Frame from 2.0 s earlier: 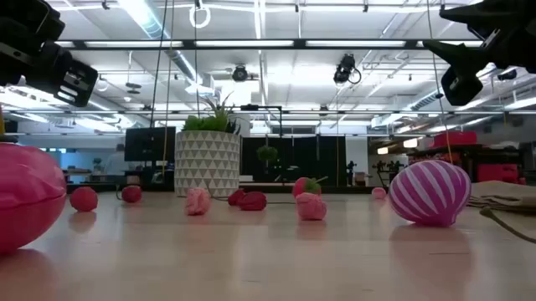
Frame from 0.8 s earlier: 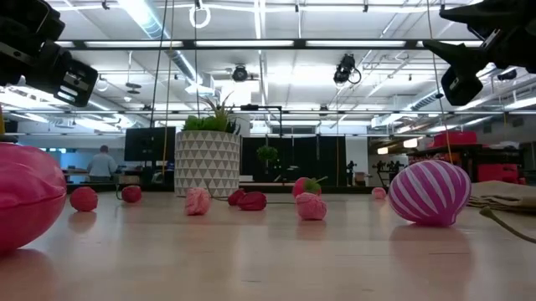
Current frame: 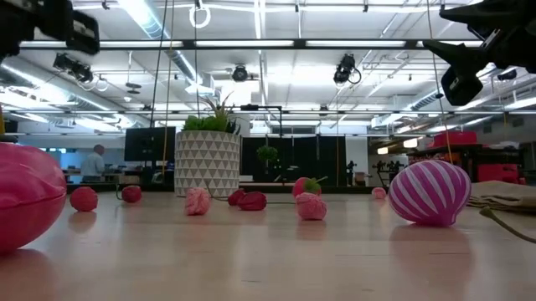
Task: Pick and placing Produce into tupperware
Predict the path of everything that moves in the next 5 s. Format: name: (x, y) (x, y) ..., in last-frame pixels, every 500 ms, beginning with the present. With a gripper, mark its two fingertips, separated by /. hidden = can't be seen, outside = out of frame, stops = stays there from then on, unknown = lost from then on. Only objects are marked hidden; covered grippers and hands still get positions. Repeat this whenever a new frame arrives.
robot's left gripper: outside outside outside outside outside outside outside (132, 64)/(128, 58) (118, 151)/(120, 150) (123, 169)/(131, 167) (117, 190)/(124, 192)
robot's right gripper: (439, 14)/(422, 42) (435, 8)/(419, 37) outside outside outside/(302, 12) (287, 53)/(298, 78) (285, 38)/(298, 66) (285, 38)/(297, 65) stops

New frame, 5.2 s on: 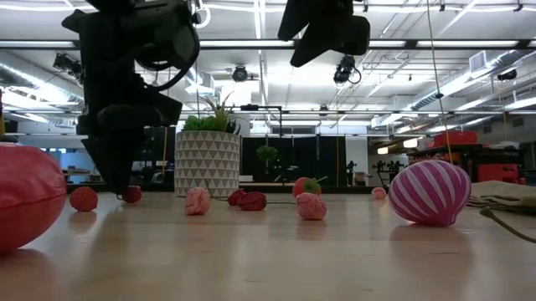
small red pepper with stem: (131, 194) (133, 194) (136, 193) (139, 193) (140, 194) (141, 195) (142, 195) (142, 195) (142, 195) (138, 176) (133, 149)
robot's left gripper: (117, 191)/(123, 192) (123, 189)/(127, 191) (124, 190)/(126, 191) (124, 190)/(125, 190) (124, 190)/(126, 191) (97, 189)/(97, 193) (111, 185)/(110, 190) (128, 185)/(128, 190) (122, 200)/(122, 206) (121, 200)/(121, 201) (58, 94)/(58, 94)

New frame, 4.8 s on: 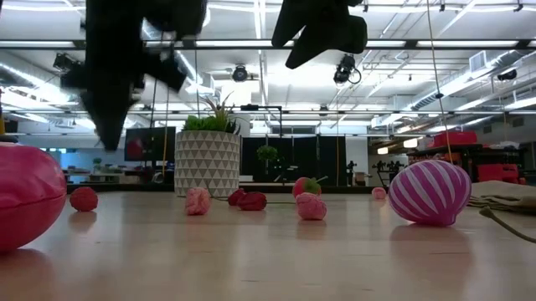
robot's left gripper: (112, 148)/(112, 148) outside outside outside outside outside outside outside (4, 36)/(5, 32) (7, 36)/(8, 33) (11, 37)/(11, 34)
robot's right gripper: (274, 46)/(288, 67) (275, 46)/(288, 67) (275, 47)/(287, 67) (271, 51)/(283, 69) (256, 52)/(268, 71) (303, 124)/(317, 131) (327, 167)/(343, 172) (312, 162)/(330, 169) (304, 167)/(323, 173) (306, 189)/(325, 192) (306, 189)/(323, 191)

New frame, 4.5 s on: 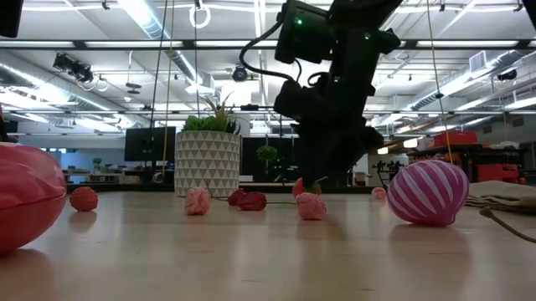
pink radish with green top: (307, 189) (307, 189) (307, 189) (250, 149) (194, 110) hidden hidden hidden hidden hidden hidden
wrinkled dark red pepper: (252, 201) (252, 201) (252, 201) (232, 206) (211, 211) (183, 218) (178, 220) stops
robot's left gripper: (7, 36)/(8, 33) (11, 37)/(11, 34) (11, 37)/(11, 34) (12, 37)/(12, 34) (37, 40)/(38, 38) outside outside outside outside stops
robot's right gripper: (306, 189)/(325, 192) (306, 189)/(323, 191) (310, 189)/(320, 190) (316, 190)/(317, 190) (236, 136)/(237, 136) outside outside outside outside outside outside

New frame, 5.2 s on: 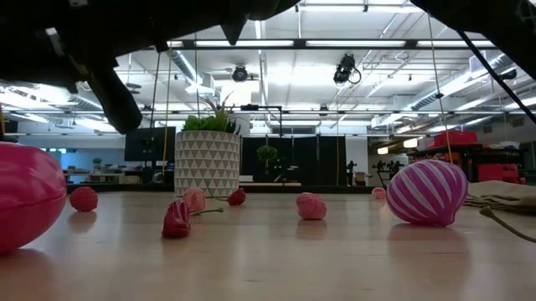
wrinkled dark red pepper: (178, 220) (178, 220) (182, 220) (189, 220) (196, 220) stops
large pink dragon fruit: (18, 197) (18, 197) (44, 198) (86, 198) (128, 199) stops
robot's left gripper: outside outside outside outside outside outside outside outside outside outside (39, 91)/(41, 81)

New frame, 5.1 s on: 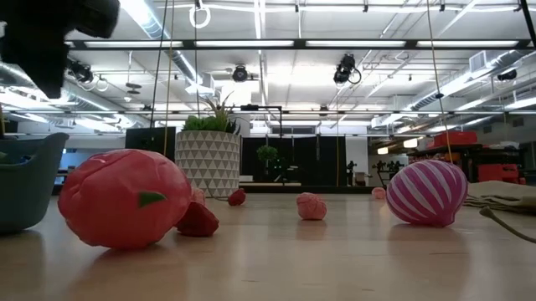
robot's left gripper: (56, 97)/(60, 86) (64, 151)/(72, 137) (76, 191)/(82, 185) (88, 190)/(96, 183) (87, 190)/(95, 184) (84, 204)/(92, 201) (85, 206)/(93, 204) (85, 206)/(91, 204) (94, 183)/(101, 177) (58, 139)/(60, 123) outside

